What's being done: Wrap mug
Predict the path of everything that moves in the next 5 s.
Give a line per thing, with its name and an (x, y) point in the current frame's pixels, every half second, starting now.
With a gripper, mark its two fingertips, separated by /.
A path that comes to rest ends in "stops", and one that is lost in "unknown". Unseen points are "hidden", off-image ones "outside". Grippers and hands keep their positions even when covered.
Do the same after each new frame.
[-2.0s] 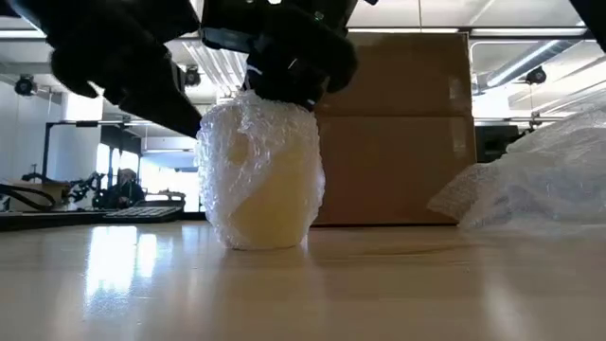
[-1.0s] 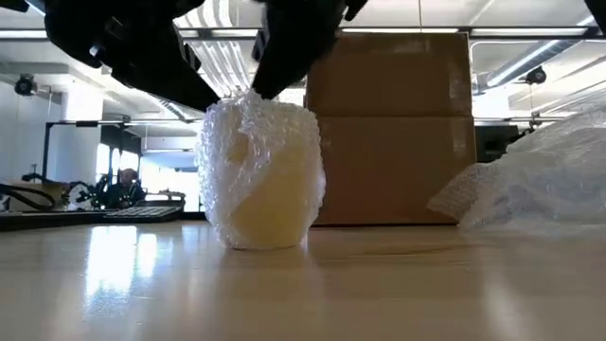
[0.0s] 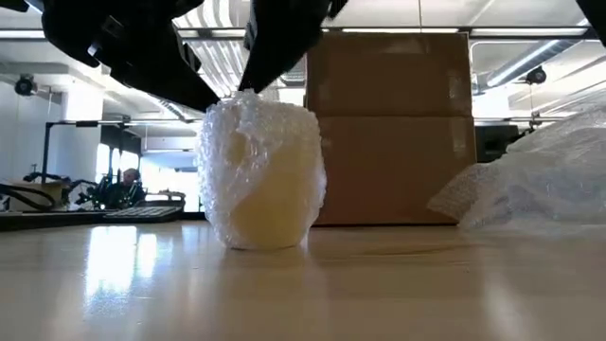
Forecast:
bubble-wrapped yellow cup: (262, 173) (262, 173) (262, 173) (262, 173) (264, 174) (264, 174) (264, 174) (265, 175) (271, 136) hidden (354, 3)
left gripper: (222, 105)/(217, 112) (222, 105)/(217, 112) (222, 105)/(217, 112) (222, 106)/(217, 113) (225, 105)/(219, 112) (225, 104)/(219, 112) (222, 106)/(216, 113) (223, 106)/(217, 114) (225, 84)/(219, 93) (208, 51)/(203, 58) (196, 61)/(190, 67)
right gripper: (241, 93)/(250, 95) (254, 95)/(264, 98) (264, 108)/(274, 110) (270, 137)/(279, 137) (266, 141)/(275, 141) (268, 77)/(276, 81) (276, 86)/(305, 78) (270, 116)/(306, 138) (268, 91)/(299, 130) outside outside

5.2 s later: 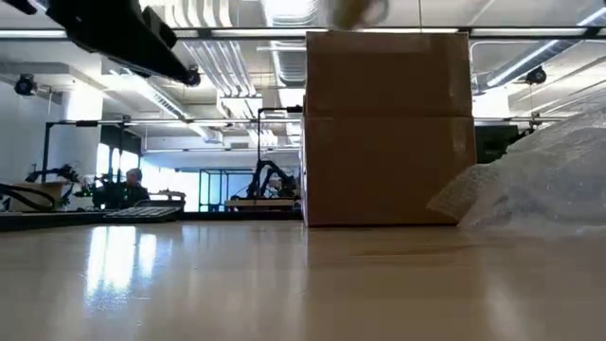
clear bubble wrap sheet: (542, 174) (542, 174) (542, 174) (542, 175) (542, 175) (542, 176) (492, 148) (441, 120) (381, 121) (312, 140) (294, 163)
left gripper: (195, 76)/(188, 82) (210, 94)/(205, 101) (216, 104)/(210, 111) (216, 104)/(210, 111) (215, 104)/(210, 111) (215, 104)/(209, 111) (214, 84)/(188, 91) (213, 65)/(167, 71) outside outside outside
right gripper: outside (358, 100)/(376, 104) (354, 128)/(384, 133) (384, 127)/(421, 130) (439, 142)/(477, 141) (494, 156)/(532, 152) (411, 98)/(439, 96) (329, 40)/(346, 41) (263, 15)/(275, 18) (210, 11)/(220, 15) (116, 30)/(127, 36)

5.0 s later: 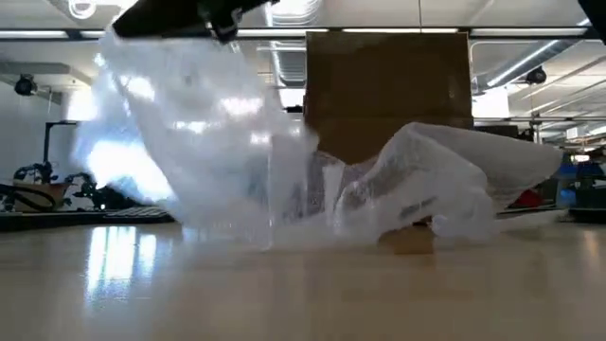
clear bubble wrap sheet: (294, 163) (284, 177) (282, 194) (288, 196) (303, 195) (303, 185) (303, 175) (303, 184) (302, 189) (301, 200) (301, 214)
left gripper: outside (154, 20)/(119, 21) (157, 96)/(129, 91) (104, 178)/(122, 156) (31, 180)/(55, 176) (23, 183)/(46, 178) (14, 185)/(38, 180) (26, 196)/(48, 188) (33, 201)/(56, 191) (60, 182)/(89, 168) (94, 159)/(131, 139)
right gripper: (116, 30)/(127, 36) (176, 9)/(184, 14) (282, 107)/(291, 110) (348, 195)/(364, 193) (482, 152)/(501, 152) (432, 107)/(457, 99) (382, 63)/(413, 45) (372, 160)/(389, 163) (373, 216)/(390, 216) (404, 142)/(427, 146) (445, 40)/(473, 51)

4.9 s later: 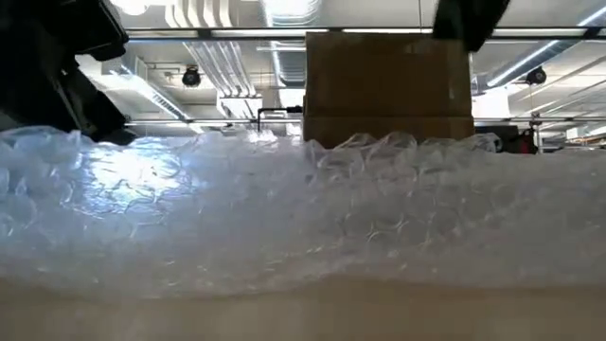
clear bubble wrap sheet: (301, 214) (301, 216) (301, 218) (302, 225) (303, 232) (303, 238) (303, 241) (303, 242) (303, 242) (305, 234) (317, 192)
blue and white floral mug: hidden hidden hidden hidden hidden (291, 96) (293, 139) (279, 148) stops
left gripper: (95, 159)/(133, 140) (90, 159)/(125, 134) (83, 157)/(121, 133) (78, 158)/(121, 132) (73, 158)/(120, 130) (70, 158)/(120, 130) stops
right gripper: (445, 40)/(473, 51) outside outside outside outside (295, 44)/(324, 70) (309, 76)/(342, 105) (343, 58)/(379, 73) (476, 48)/(487, 51) (588, 128)/(601, 120) (564, 104)/(581, 105)

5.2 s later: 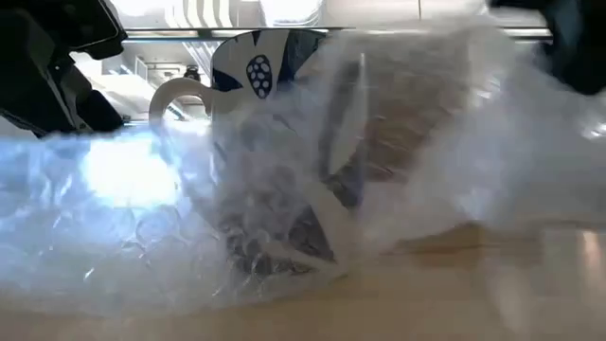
clear bubble wrap sheet: (322, 175) (329, 177) (343, 184) (349, 189) (350, 205) (335, 227) (328, 232) (322, 237) (313, 240) (317, 229) (331, 221)
blue and white floral mug: (280, 150) (208, 136) (127, 139) (109, 153) (158, 164) (167, 163) (164, 163) (170, 160) (182, 143) (219, 123) (267, 125)
left gripper: (68, 156)/(121, 127) (78, 113)/(127, 70) (92, 89)/(153, 72) (80, 78)/(138, 57) (95, 95)/(154, 63) (84, 107)/(152, 71) (89, 89)/(145, 56) (96, 91)/(155, 57) (122, 91)/(183, 57) (177, 69)/(219, 39) (214, 66)/(247, 34)
right gripper: (554, 95)/(573, 99) (386, 19)/(401, 24) (338, 44)/(358, 48) (332, 52)/(357, 58) (330, 42)/(353, 48) (310, 84)/(334, 92) (291, 87)/(316, 97) (284, 95)/(311, 106) (302, 123)/(329, 134) (348, 103)/(374, 111) (383, 65)/(407, 69)

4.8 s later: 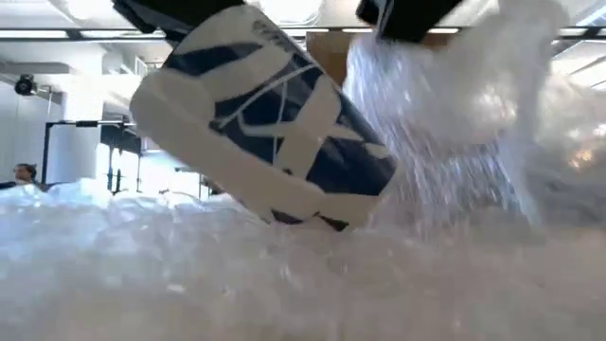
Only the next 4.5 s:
clear bubble wrap sheet: (331, 218) (331, 225) (326, 233) (317, 242) (355, 213) (360, 208) (360, 208) (360, 205) stops
blue and white floral mug: (262, 123) (274, 129) (296, 134) (325, 140) (312, 153) stops
left gripper: (208, 66)/(241, 33) (222, 66)/(255, 37) (254, 61)/(252, 56) (298, 52)/(239, 85) (294, 13)/(239, 63) (229, 2)/(202, 41) (298, 45)/(224, 92) (290, 53)/(222, 97) (290, 53)/(222, 99) (251, 18)/(205, 60)
right gripper: (377, 40)/(402, 44) (392, 103)/(414, 107) (397, 146)/(418, 152) (396, 175)/(417, 186) (393, 27)/(417, 30) (312, 33)/(329, 38) (301, 40)/(318, 45) (307, 22)/(325, 27) (296, 10)/(315, 14) (300, 31)/(320, 35)

